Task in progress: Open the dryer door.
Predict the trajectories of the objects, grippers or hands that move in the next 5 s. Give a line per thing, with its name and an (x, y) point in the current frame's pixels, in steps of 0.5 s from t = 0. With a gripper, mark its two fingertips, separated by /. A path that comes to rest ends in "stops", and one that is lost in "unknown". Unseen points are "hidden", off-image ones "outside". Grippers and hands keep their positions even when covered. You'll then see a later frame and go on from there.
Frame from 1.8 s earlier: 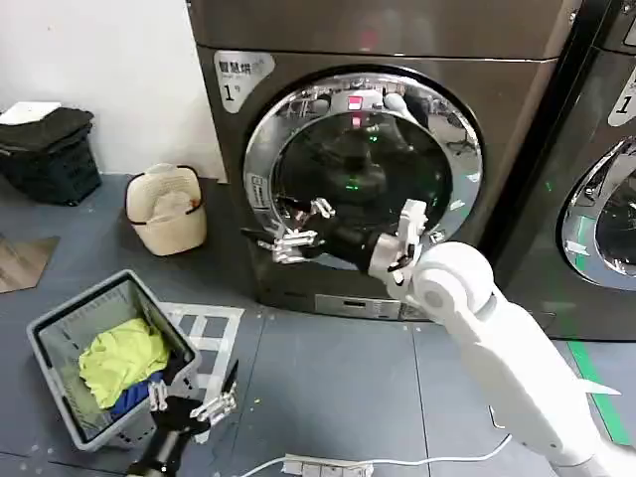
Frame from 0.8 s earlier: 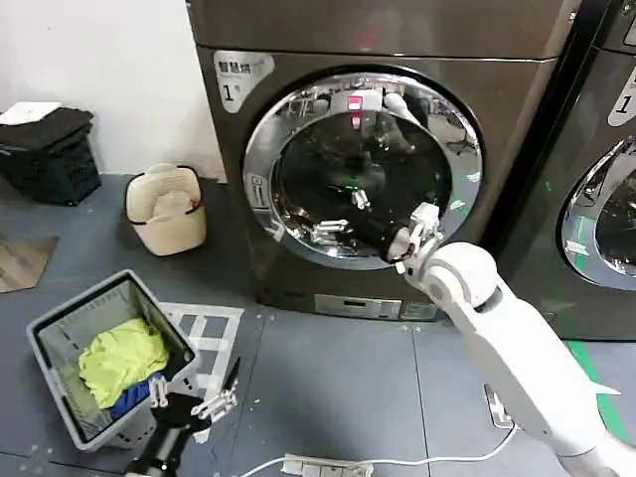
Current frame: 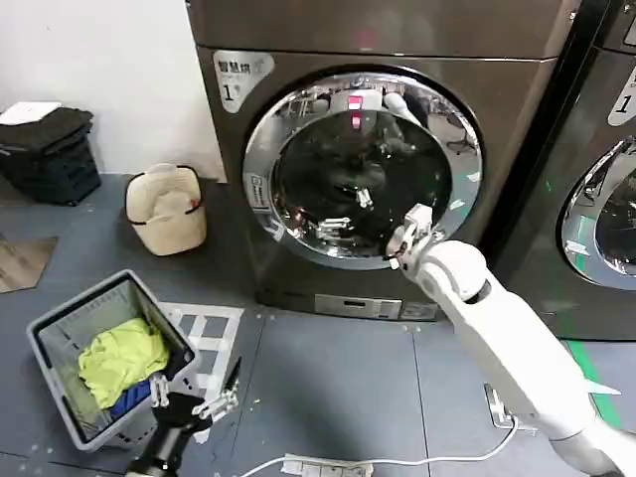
left gripper: (180, 355)/(241, 356) (180, 355)/(241, 357) (181, 355)/(242, 357) (183, 353)/(243, 356) (187, 350)/(246, 355) (192, 346)/(249, 355) (194, 344)/(250, 354) (196, 340)/(251, 353) (197, 338)/(253, 351) stops
right gripper: (293, 213)/(333, 185) (297, 209)/(334, 183) (299, 208)/(333, 183) (296, 207)/(330, 183) (290, 206)/(325, 182) (284, 205)/(318, 181) (274, 204)/(309, 181) (264, 204)/(298, 180) (256, 204)/(290, 180) (253, 205)/(285, 182) (250, 206)/(281, 184)

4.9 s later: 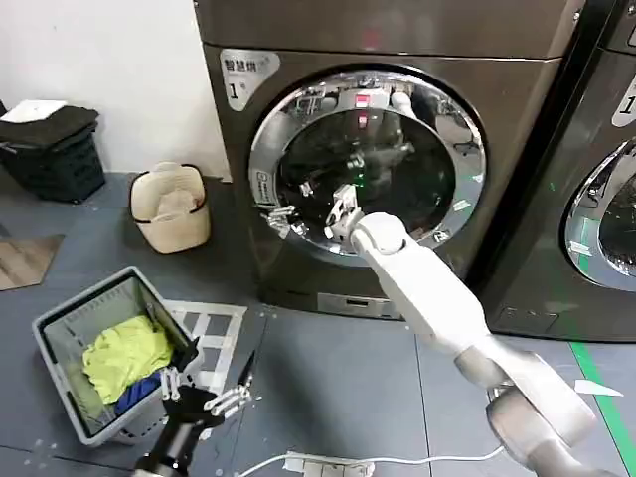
round chrome-rimmed glass dryer door: (367, 169) (366, 169) (363, 170) (359, 174) (357, 181) (355, 190) (350, 199) (352, 207) (359, 215) (368, 224) (379, 234)
left gripper: (199, 336)/(255, 350) (200, 336)/(256, 350) (200, 336)/(256, 350) (195, 335)/(252, 348) (184, 332)/(240, 343) (147, 314)/(202, 319) (118, 289)/(171, 293) (127, 265)/(177, 274) (153, 244)/(198, 260) (178, 231)/(219, 250) (213, 232)/(251, 257)
right gripper: (250, 206)/(282, 183) (248, 212)/(278, 188) (242, 223)/(272, 196) (234, 234)/(266, 204) (231, 249)/(264, 214) (230, 269)/(264, 228) (231, 294)/(267, 246) (242, 318)/(273, 261) (259, 340)/(282, 275) (283, 360)/(297, 290) (320, 371)/(328, 298)

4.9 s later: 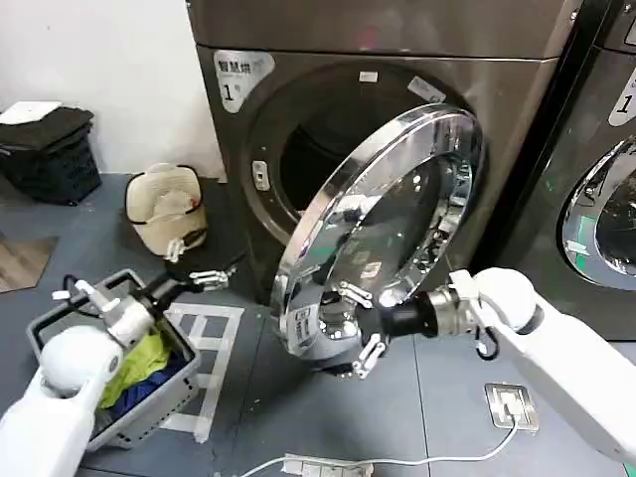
round chrome-rimmed glass dryer door: (378, 234) (383, 237) (388, 241) (395, 246) (410, 257) (446, 273) (486, 285) (528, 295) (570, 293) (593, 279) (597, 269)
left gripper: (206, 230)/(245, 252) (241, 241)/(275, 274) (277, 253)/(304, 296) (312, 263)/(335, 315) (345, 268)/(371, 320) (380, 268)/(407, 319) (409, 267)/(437, 315) (434, 265)/(462, 311) (465, 260)/(498, 303) (479, 248)/(513, 288) (468, 240)/(504, 276)
right gripper: (309, 370)/(318, 296) (364, 378)/(367, 306) (420, 387)/(415, 317) (486, 390)/(482, 324) (597, 375)/(621, 322) outside outside outside outside outside outside

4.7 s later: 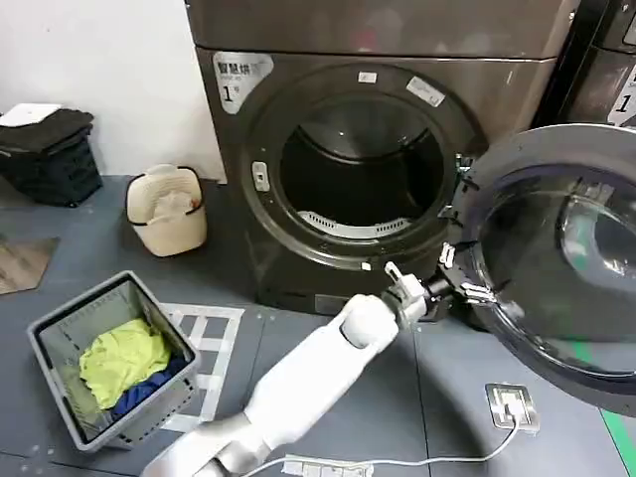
left gripper: (479, 241)/(513, 279) (461, 239)/(498, 274) (444, 236)/(484, 269) (398, 246)/(436, 270) (310, 274)/(340, 282) (221, 302)/(244, 295) (160, 330)/(187, 317) (116, 347)/(146, 325) (88, 364)/(118, 335) (85, 381)/(116, 350) (87, 389)/(121, 359)

